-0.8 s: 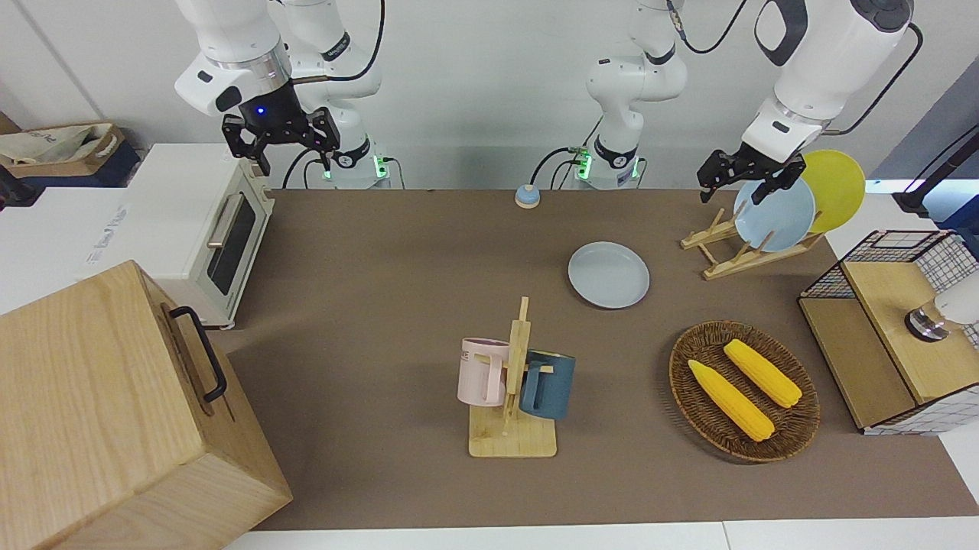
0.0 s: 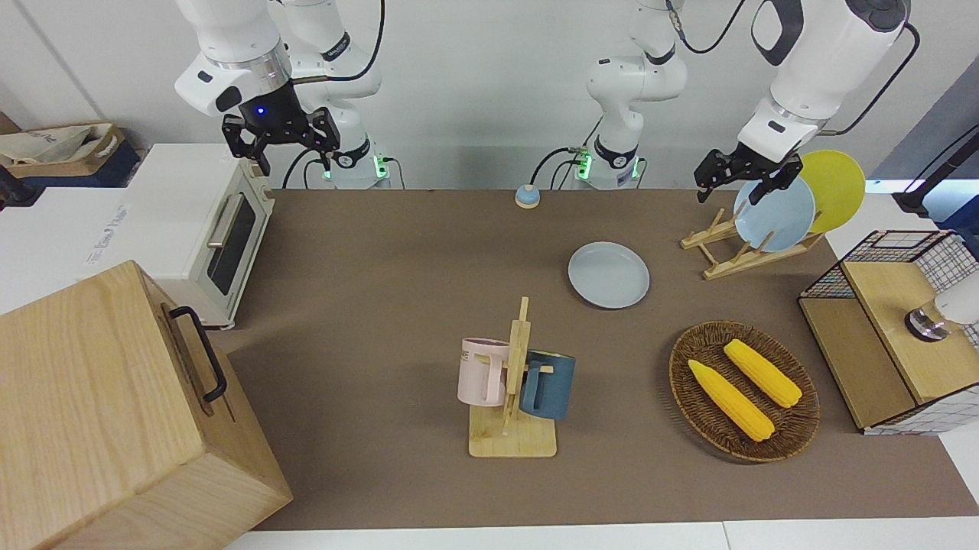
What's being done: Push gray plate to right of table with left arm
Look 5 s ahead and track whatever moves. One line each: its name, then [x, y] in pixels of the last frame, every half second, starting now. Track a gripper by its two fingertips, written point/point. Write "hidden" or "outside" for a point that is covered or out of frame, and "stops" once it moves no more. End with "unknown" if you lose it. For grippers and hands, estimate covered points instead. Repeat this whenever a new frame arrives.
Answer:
gray plate: [609, 275] [609, 275] [609, 275] [609, 275] [609, 275] [609, 275] [609, 275] [607, 275] [589, 277] [557, 281] [505, 283]
robot's left gripper: [702, 199]/[750, 200] [699, 200]/[746, 201] [686, 211]/[730, 212] [663, 232]/[704, 232] [650, 249]/[689, 249] [628, 263]/[665, 262] [624, 271]/[659, 270] [635, 275]/[646, 274] [640, 275]/[642, 275] [592, 279]/[593, 279] [531, 283]/[533, 283]

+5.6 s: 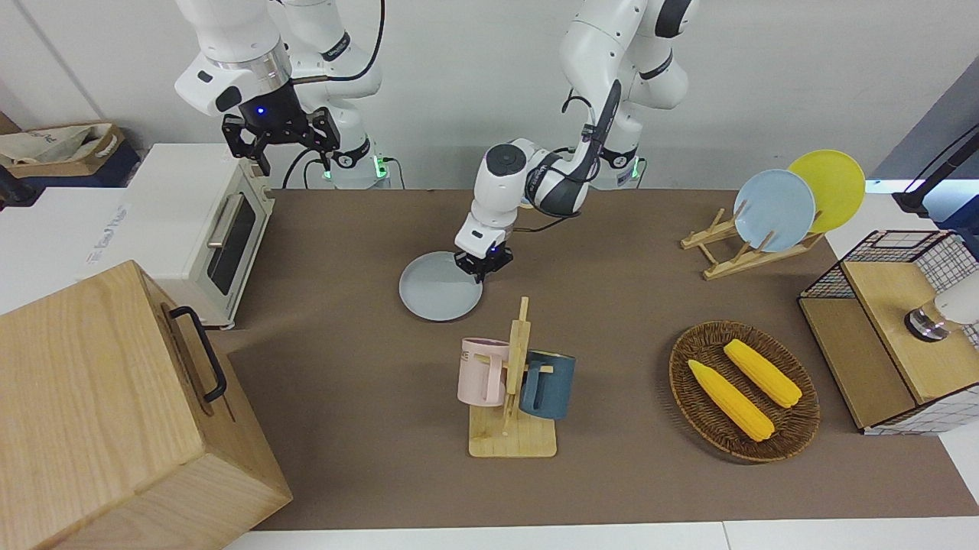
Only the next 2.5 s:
gray plate: [441, 286] [416, 279] stops
robot's left gripper: [479, 281]/[480, 281] [452, 273]/[453, 273] [445, 275]/[457, 273] [457, 275]/[494, 270] [522, 254]/[563, 253] [588, 235]/[631, 235]

